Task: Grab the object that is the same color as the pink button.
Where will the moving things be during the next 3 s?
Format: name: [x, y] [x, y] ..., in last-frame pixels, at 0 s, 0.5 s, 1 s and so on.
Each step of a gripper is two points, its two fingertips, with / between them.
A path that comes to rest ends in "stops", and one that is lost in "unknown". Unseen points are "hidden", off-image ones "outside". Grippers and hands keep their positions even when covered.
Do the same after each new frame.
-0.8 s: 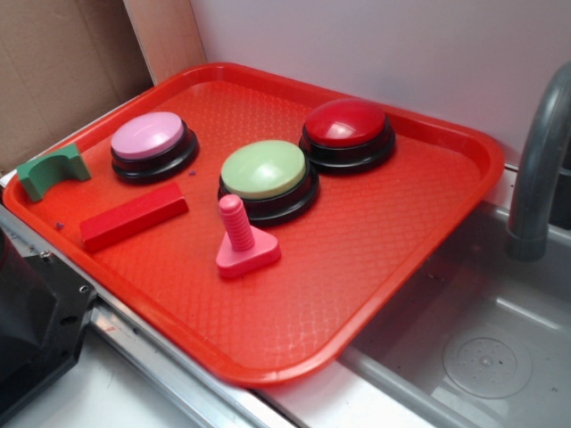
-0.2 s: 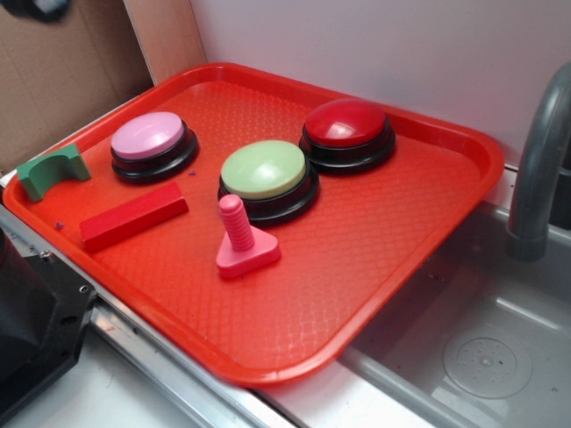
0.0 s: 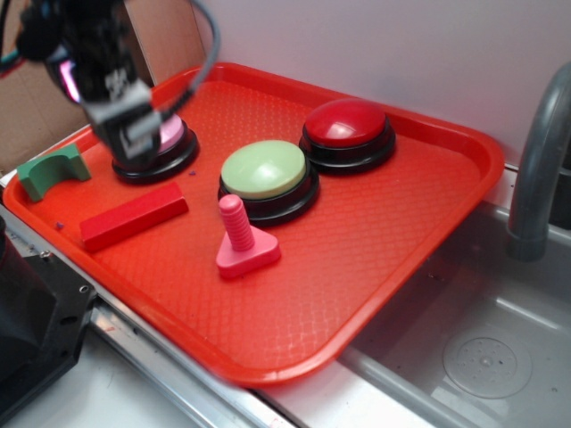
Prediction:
pink toy screw: [244, 243] [243, 240] [234, 228] [225, 217] [194, 160] [155, 130] [132, 112]
robot's right gripper: [92, 97]/[135, 136] [175, 184]/[209, 230] [241, 217]/[270, 255] [253, 228]/[268, 252] [208, 139]/[224, 161] [199, 140]/[217, 161] [92, 53]/[115, 60]

